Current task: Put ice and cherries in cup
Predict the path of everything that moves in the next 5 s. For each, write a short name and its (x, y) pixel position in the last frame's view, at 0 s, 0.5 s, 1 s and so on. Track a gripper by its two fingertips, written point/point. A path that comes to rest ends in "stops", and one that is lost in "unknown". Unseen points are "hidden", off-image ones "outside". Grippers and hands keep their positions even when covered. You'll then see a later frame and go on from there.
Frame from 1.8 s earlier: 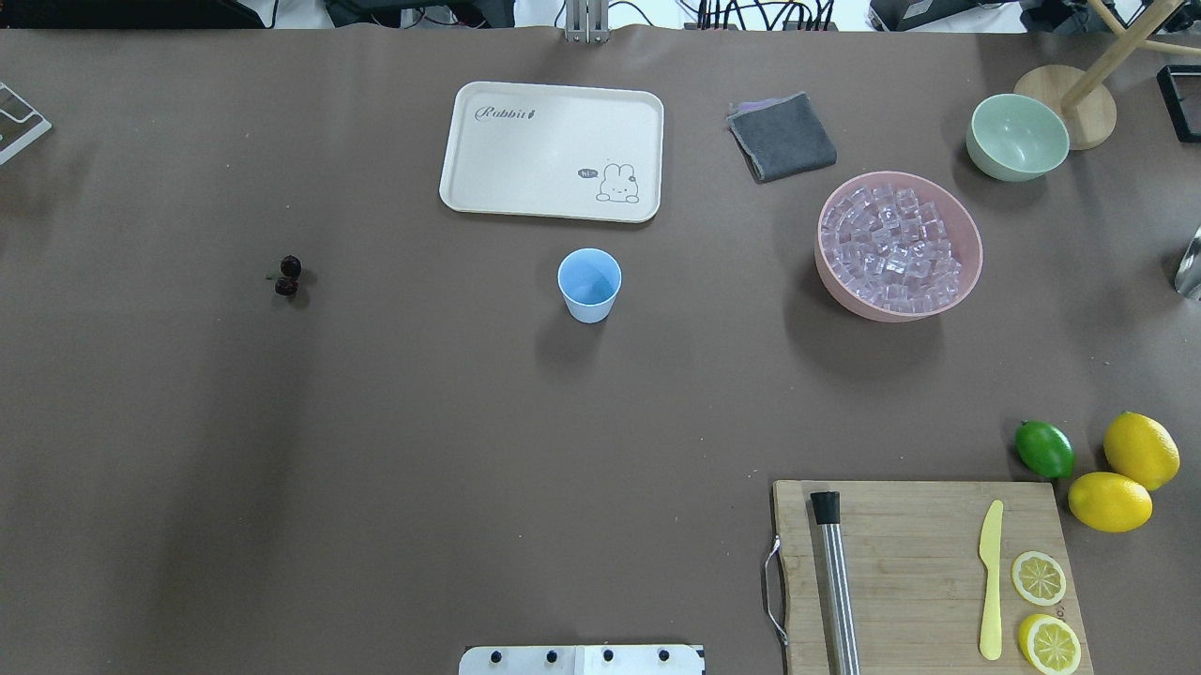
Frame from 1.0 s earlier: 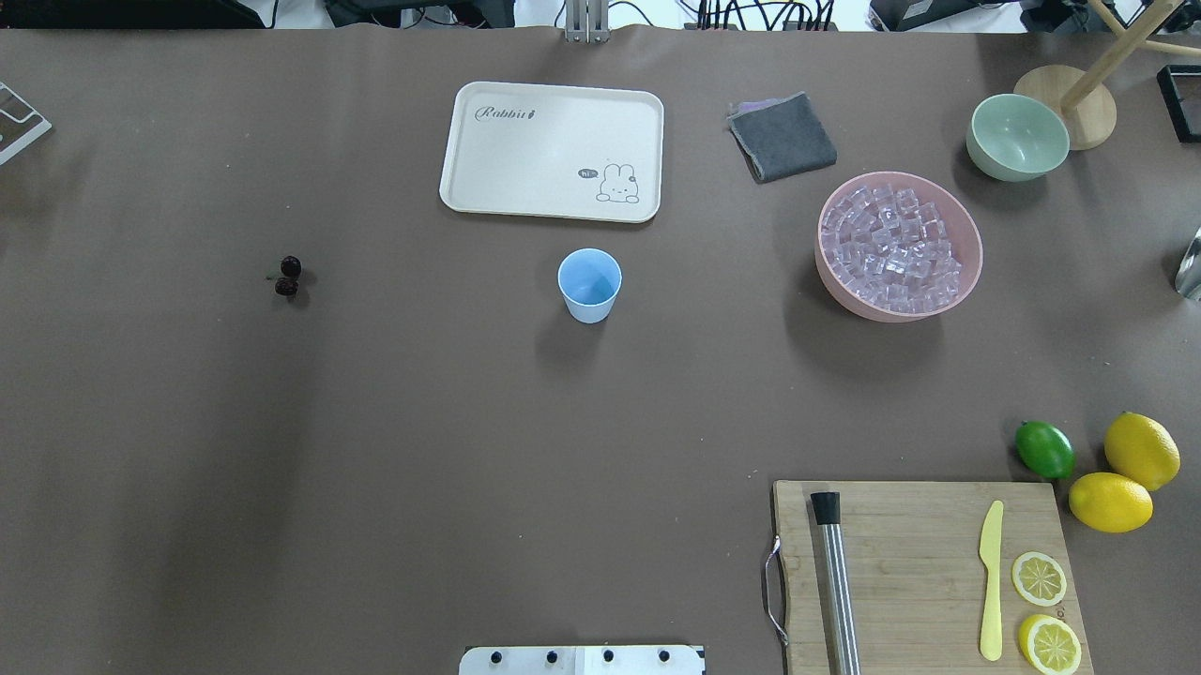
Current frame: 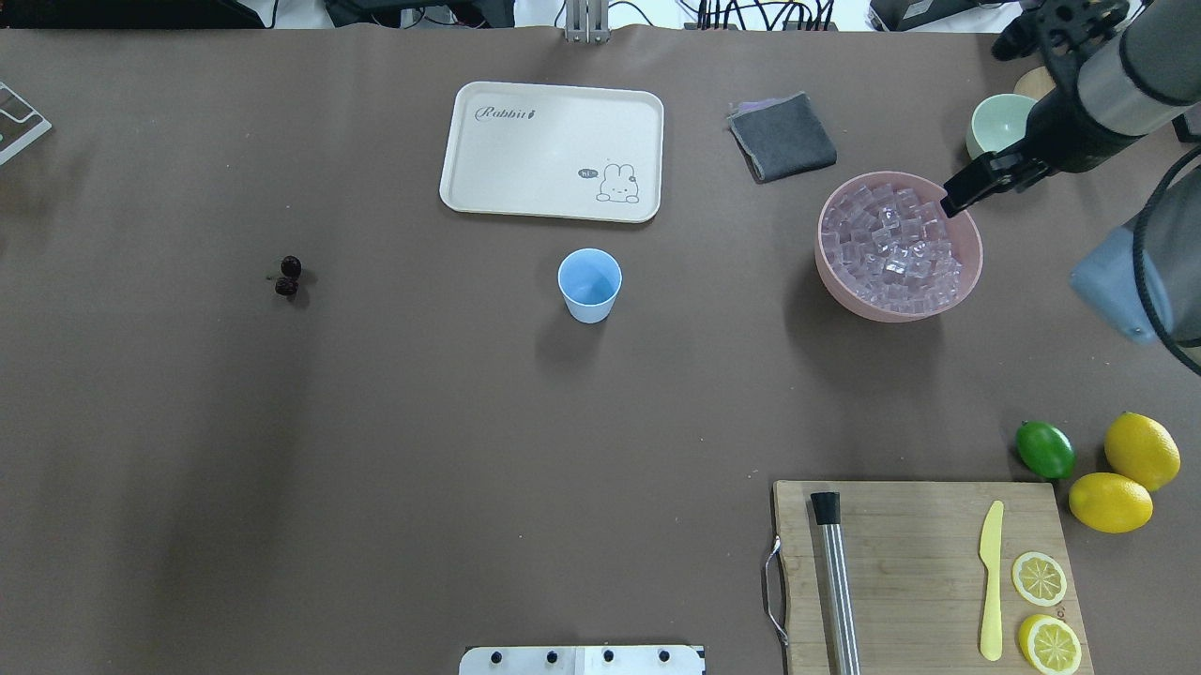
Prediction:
clear ice cube: (865, 251) (865, 251) (865, 251) (865, 251) (865, 251) (864, 251) (870, 247) (869, 239) (792, 237) (645, 265) (591, 282)
robot's right gripper: (944, 210)/(1007, 187) (877, 230)/(929, 204) (865, 244)/(919, 217) (861, 245)/(914, 218) (854, 252)/(905, 224) (858, 251)/(899, 229) (867, 245)/(886, 234) (873, 243)/(893, 232) (784, 231)/(806, 223) (594, 268)/(619, 264) (584, 279)/(608, 275)

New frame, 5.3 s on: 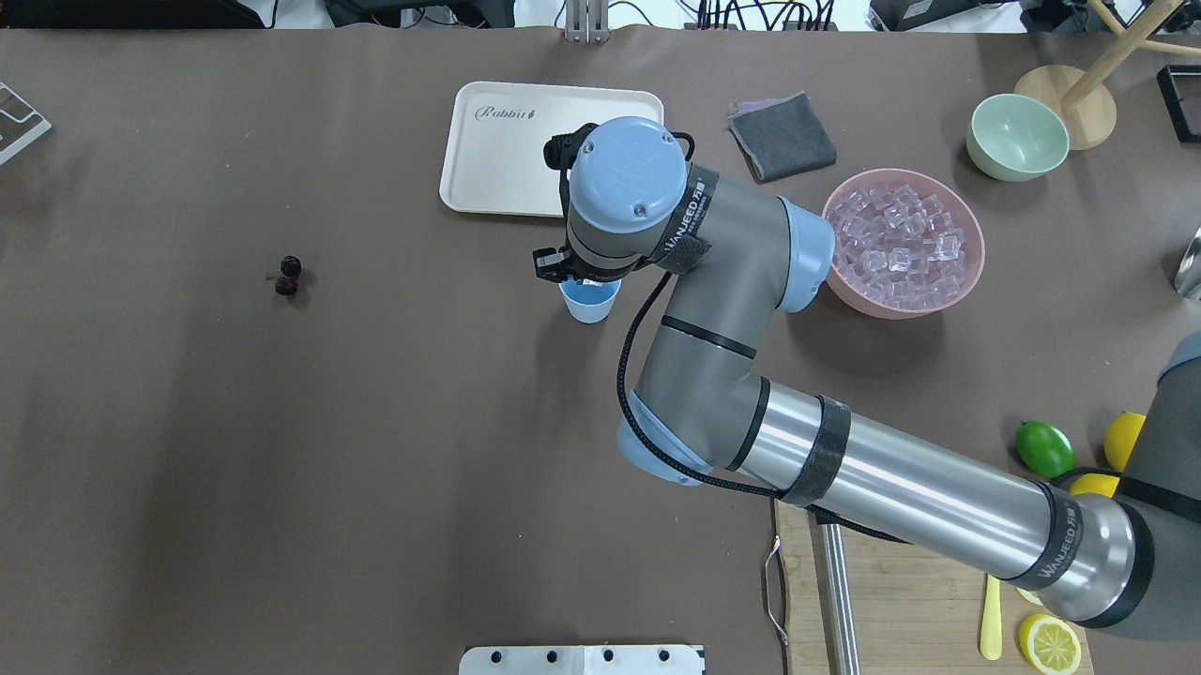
clear ice cube: (878, 255) (878, 255) hidden hidden (878, 255) (878, 255) (878, 255) (878, 255) (878, 252) (803, 249) (712, 246)
robot's right gripper: (581, 275)/(605, 271) (570, 268)/(613, 260) (654, 229)/(723, 213) (816, 249)/(876, 218) (839, 269)/(896, 237) (859, 261)/(914, 229) (859, 262)/(910, 231) (860, 262)/(904, 235) (870, 257)/(889, 245) (870, 244)/(889, 232) (782, 210)/(806, 199)

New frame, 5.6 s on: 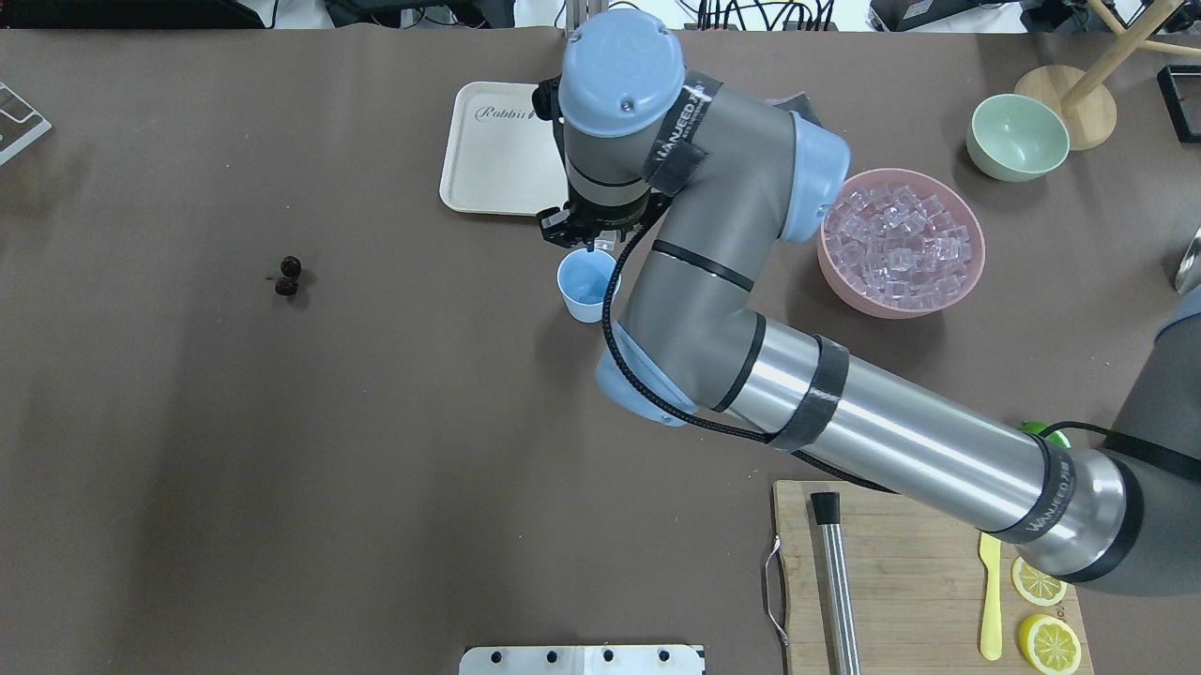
clear ice cube: (604, 242) (589, 250) (587, 266) (585, 289) stops
robot's right gripper: (593, 242)/(619, 234) (574, 249)/(599, 242) (568, 251)/(604, 239) (662, 196)/(731, 174) (823, 225)/(882, 192) (866, 263)/(919, 225) (898, 259)/(949, 216) (912, 259)/(963, 214) (912, 261)/(956, 221) (915, 259)/(948, 229) (930, 260)/(962, 227)

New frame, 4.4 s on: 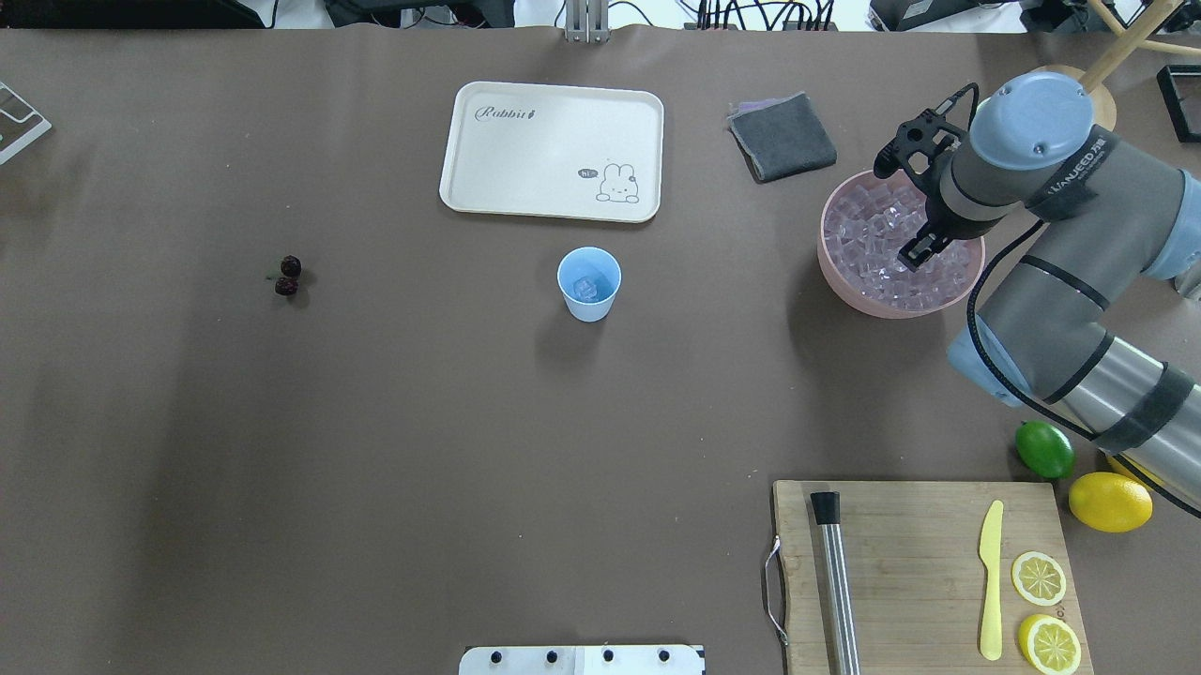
clear ice cube: (921, 270) (921, 270) (921, 270) (921, 270) (921, 270) (923, 272) (927, 268) (916, 231) (772, 228) (608, 287) (584, 291)
robot's right gripper: (915, 258)/(948, 228) (923, 260)/(955, 229) (929, 264)/(960, 230) (921, 270)/(953, 235) (925, 271)/(957, 236) (929, 271)/(956, 241) (937, 261)/(952, 246) (926, 228)/(941, 213) (759, 232)/(778, 221) (601, 285)/(622, 278) (571, 292)/(592, 286)

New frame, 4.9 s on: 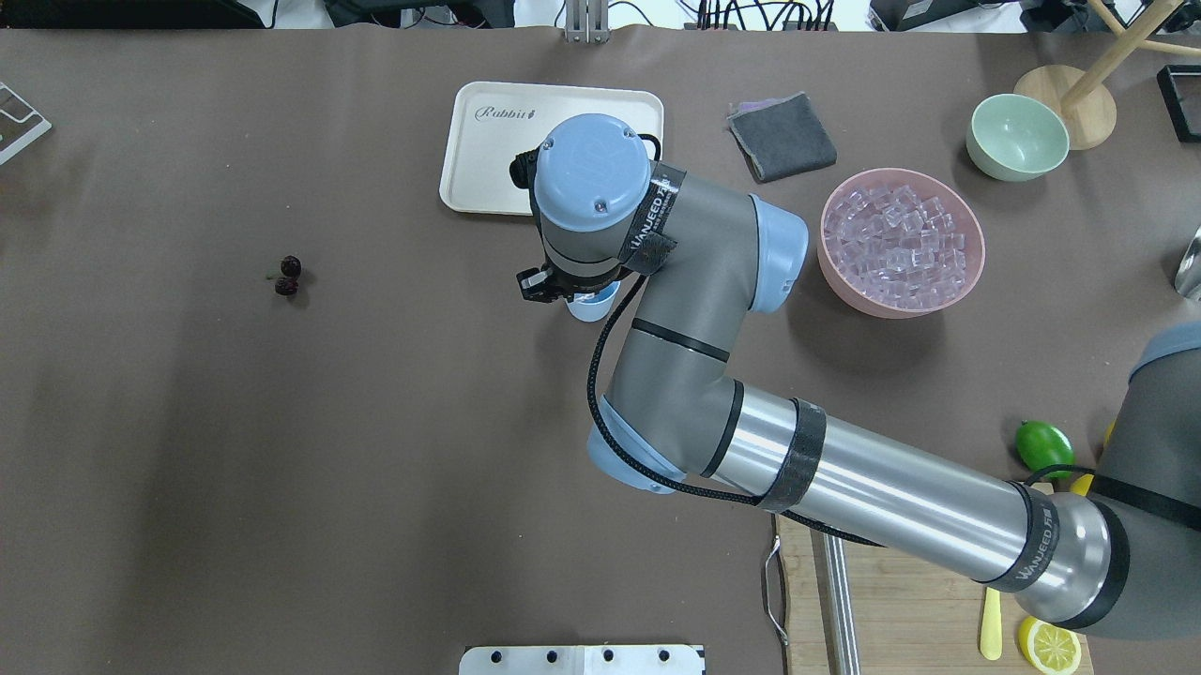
clear ice cube: (584, 294) (586, 278) (582, 265) (587, 276) (593, 286) stops
robot's left gripper: outside outside outside outside outside outside outside outside outside outside (38, 147)/(105, 165)
robot's right gripper: (572, 293)/(592, 286) (577, 274)/(598, 268) (570, 262)/(589, 255) (576, 262)/(596, 254) (572, 251)/(625, 232) (756, 151)/(827, 120) (1133, 131)/(1186, 87) outside outside outside outside

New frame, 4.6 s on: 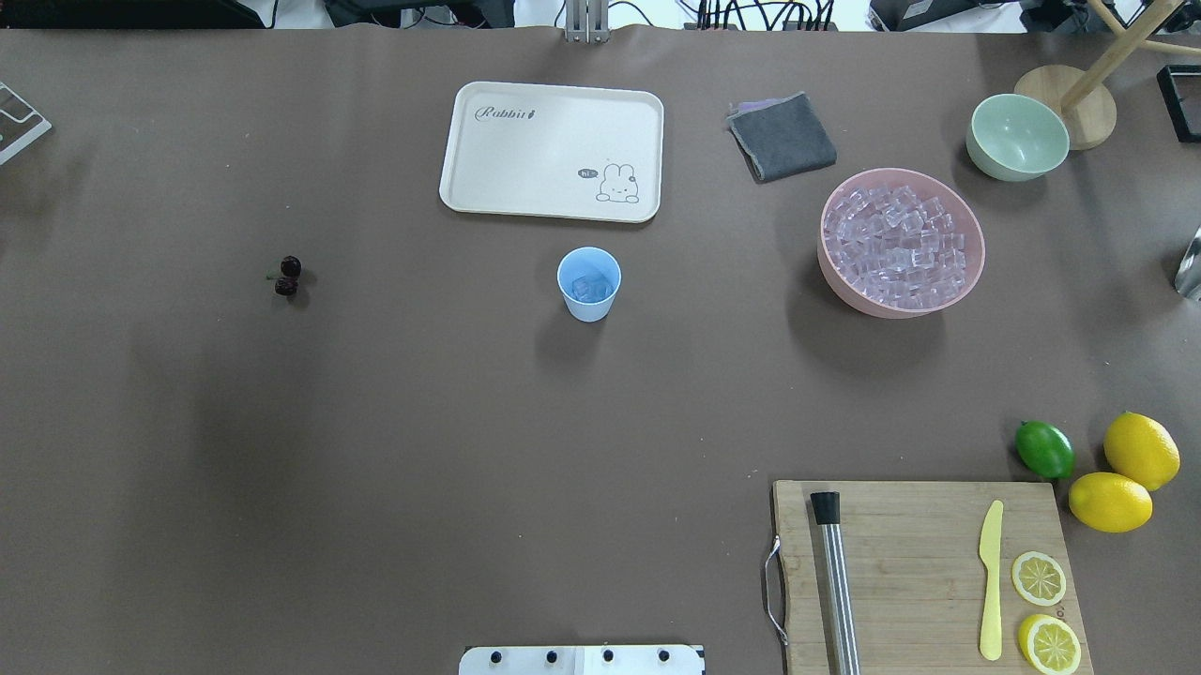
pair of dark cherries: (287, 276) (287, 276) (287, 276) (287, 276) (287, 276) (287, 276) (288, 276) (291, 276) (297, 273) (344, 241) (408, 233)
robot's left gripper: outside (100, 142)/(166, 160) (260, 206)/(321, 222) (274, 235)/(334, 249) (286, 260)/(346, 270) (280, 265)/(339, 274) (285, 269)/(336, 278) (293, 275)/(334, 281) (308, 277)/(321, 279) (328, 245)/(339, 247) (443, 210)/(455, 211)

